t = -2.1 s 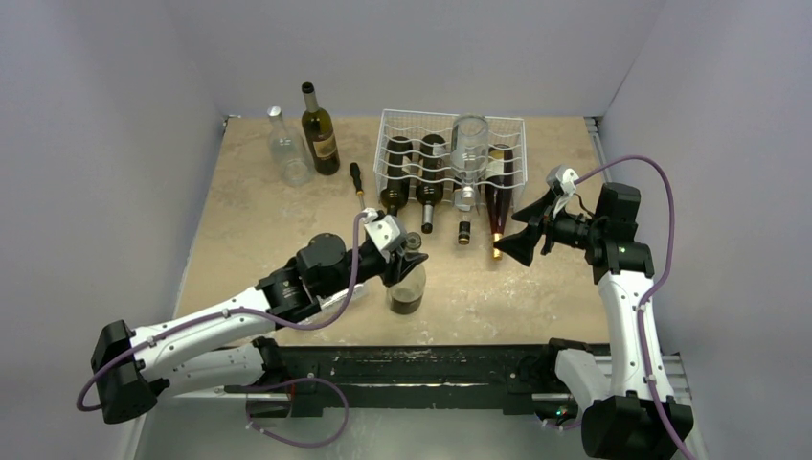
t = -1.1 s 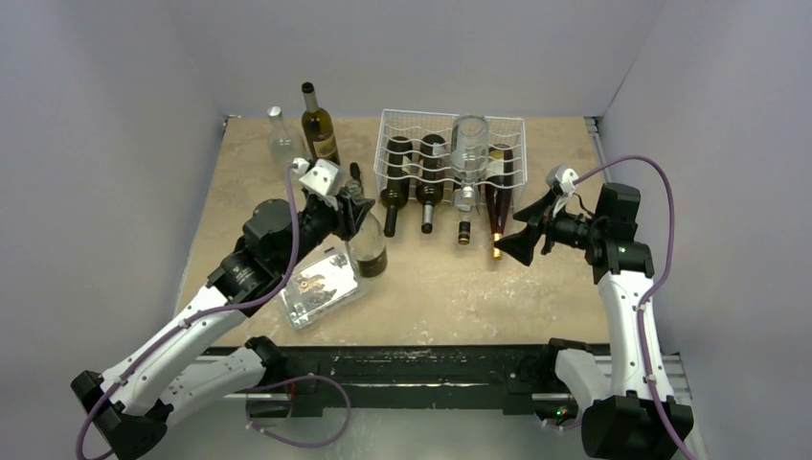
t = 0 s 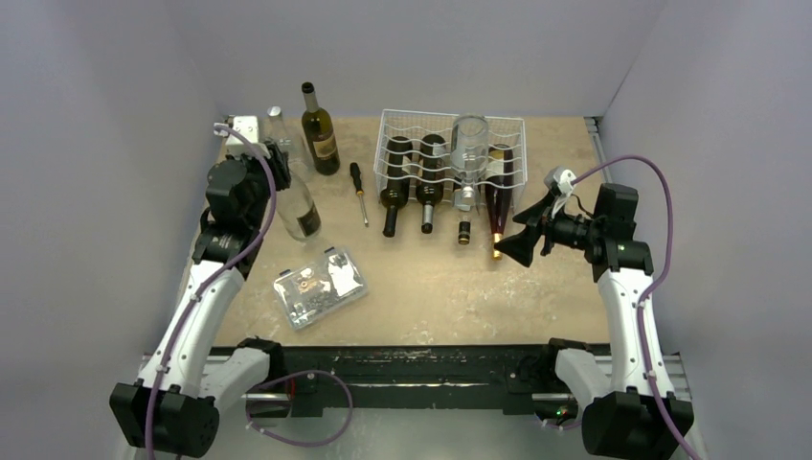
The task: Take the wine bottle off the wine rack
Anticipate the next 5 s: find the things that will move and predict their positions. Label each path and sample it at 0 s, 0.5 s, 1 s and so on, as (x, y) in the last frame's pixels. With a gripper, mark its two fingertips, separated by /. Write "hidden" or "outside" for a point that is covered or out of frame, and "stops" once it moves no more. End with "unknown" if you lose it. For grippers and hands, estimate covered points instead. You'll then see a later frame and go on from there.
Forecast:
tall clear bottle with dark label: (296, 201) (264, 177) (258, 174) (253, 171) (249, 169) stops
robot's left gripper: (272, 151)/(284, 151) (234, 137)/(245, 134) (218, 130)/(229, 127) (208, 125)/(235, 117) (188, 119)/(228, 106) (183, 128)/(223, 110) (237, 157)/(269, 144) (281, 191)/(308, 183) (306, 218)/(332, 215) (308, 223)/(335, 224) (308, 229)/(335, 229)
robot's right gripper: (496, 243)/(512, 219) (495, 244)/(512, 220) (496, 243)/(513, 220) (496, 243)/(513, 220) (496, 243)/(513, 220) (496, 243)/(513, 220) (497, 243)/(515, 219) (498, 242)/(517, 218) (497, 244)/(514, 223) (486, 220)/(504, 194) (457, 189)/(486, 177)

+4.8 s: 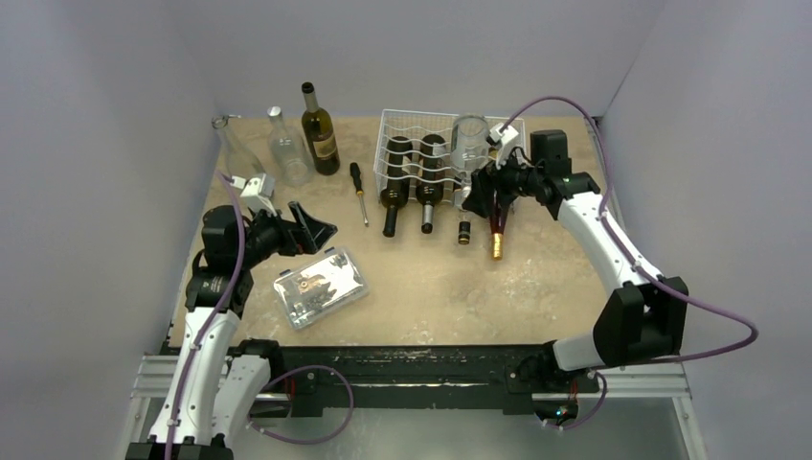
wide clear bottle with dark label: (469, 151) (469, 151) (469, 151) (469, 151) (468, 149) (477, 156) (478, 161) (469, 161) (457, 189) (449, 226) (448, 249)
robot's right gripper: (463, 205)/(485, 185) (460, 163)/(493, 162) (461, 171)/(492, 175) (455, 183)/(479, 186) (459, 183)/(469, 184) (469, 188)/(478, 190) (474, 195)/(482, 198) (469, 199)/(476, 200) (469, 224)/(475, 222) (473, 253)/(477, 248) (475, 268)/(478, 260)

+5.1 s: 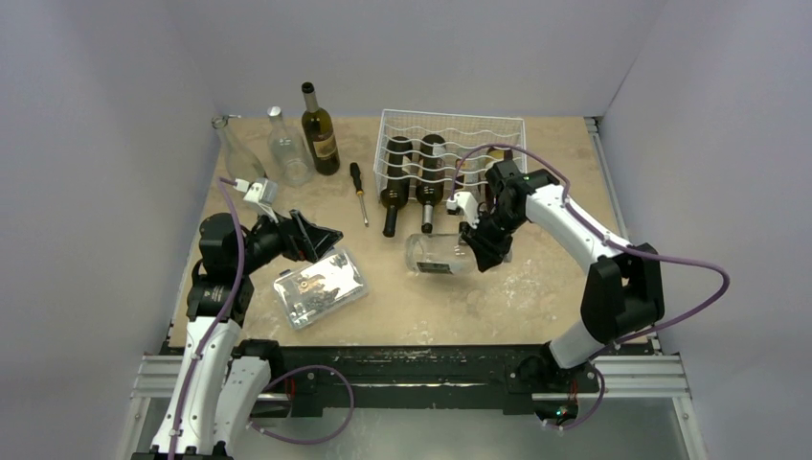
wide clear bottle with dark label: (449, 254) (465, 257) (474, 258) (474, 261) (472, 264) (470, 267) (466, 269) stops
robot's right gripper: (479, 269)/(482, 260) (498, 267)/(500, 256) (510, 261)/(510, 249) (518, 258)/(517, 246) (514, 259)/(511, 246) (505, 259)/(501, 247) (500, 264)/(493, 246) (484, 266)/(475, 242) (469, 260)/(460, 232) (457, 259)/(448, 224) (466, 235)/(469, 190)

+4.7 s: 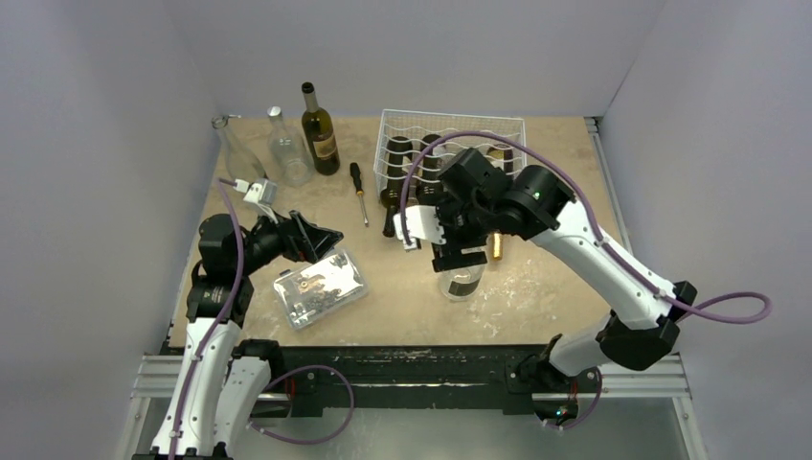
wide clear bottle with dark label: (462, 269) (462, 269) (463, 269) (464, 267) (466, 268) (484, 266) (513, 260) (543, 253) (547, 220) (551, 186) (553, 163)
robot's right gripper: (456, 255)/(448, 215) (461, 257)/(469, 215) (454, 249)/(466, 223) (457, 243)/(462, 230) (458, 245)/(462, 234) (472, 263)/(476, 251) (498, 255)/(504, 243) (535, 226)/(546, 218) (563, 175)/(575, 169) (561, 131)/(572, 127) (555, 130)/(572, 125)

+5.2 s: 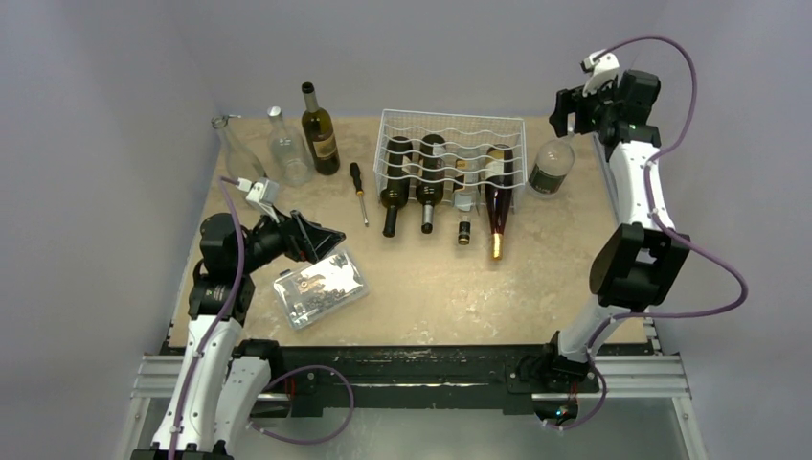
dark green wine bottle: (397, 179) (397, 179) (397, 179) (397, 179) (397, 179) (397, 179) (398, 179) (399, 181) (393, 194) (387, 210) (381, 224)
robot's left gripper: (322, 227)/(343, 234) (330, 233)/(352, 240) (358, 239)/(387, 248) (376, 218)/(407, 226) (376, 217)/(401, 221) (385, 221)/(403, 222) (391, 221)/(405, 222) (393, 221)/(401, 222) (386, 231)/(393, 231) (380, 248)/(387, 248) (373, 269)/(380, 269)
robot's right gripper: (553, 117)/(584, 107) (536, 144)/(570, 125) (508, 211)/(530, 192) stops

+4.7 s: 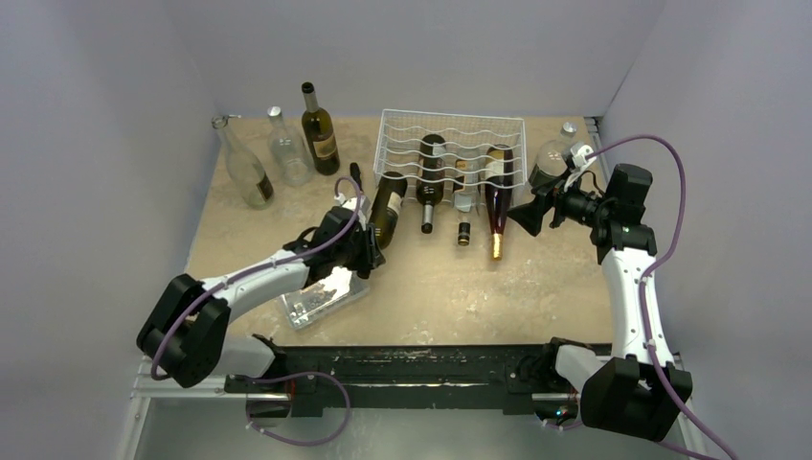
dark green wine bottle: (384, 217) (377, 229) (381, 249) (405, 269) (428, 287) (446, 293) (453, 292) (456, 292) stops
robot's left gripper: (376, 259)/(383, 259) (371, 275)/(378, 274) (372, 297)/(378, 296) (383, 320)/(389, 320) (402, 333)/(408, 334) (418, 337)/(424, 338) (429, 336)/(434, 337) (434, 335)/(439, 336) stops
robot's right gripper: (509, 210)/(531, 190) (510, 210)/(533, 190) (507, 218)/(528, 192) (490, 275)/(492, 235) (486, 281)/(483, 238) (477, 293)/(466, 253) (463, 314)/(444, 278) (457, 314)/(440, 282) (454, 318)/(438, 287) stops

